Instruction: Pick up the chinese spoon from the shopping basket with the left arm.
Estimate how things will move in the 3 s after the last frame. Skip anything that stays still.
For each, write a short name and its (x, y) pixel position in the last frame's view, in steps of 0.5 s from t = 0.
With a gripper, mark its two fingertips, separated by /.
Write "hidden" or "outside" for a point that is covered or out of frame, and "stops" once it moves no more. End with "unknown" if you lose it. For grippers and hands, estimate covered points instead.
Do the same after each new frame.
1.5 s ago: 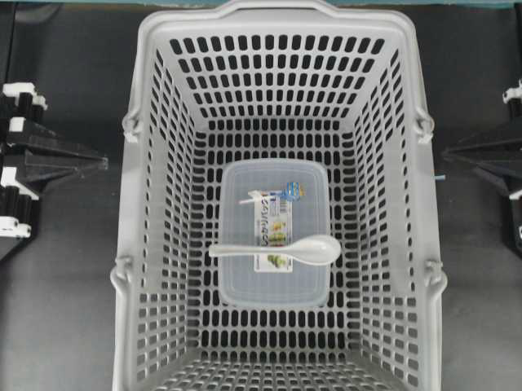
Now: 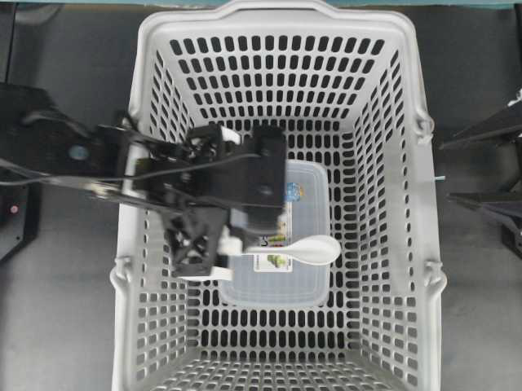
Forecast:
white chinese spoon: (281, 250) (281, 250) (281, 250) (291, 243) (310, 226) (307, 224) (304, 221)
left gripper: (232, 178)/(217, 239) (259, 204)/(254, 261) (257, 228)/(254, 265) (258, 236)/(257, 246) (273, 220)/(271, 231) (271, 218)/(270, 229) (270, 216)/(268, 226)
right gripper: (440, 146)/(448, 197) (440, 146)/(448, 197) (442, 145)/(450, 196) (448, 143)/(456, 194) (451, 142)/(460, 193) stops

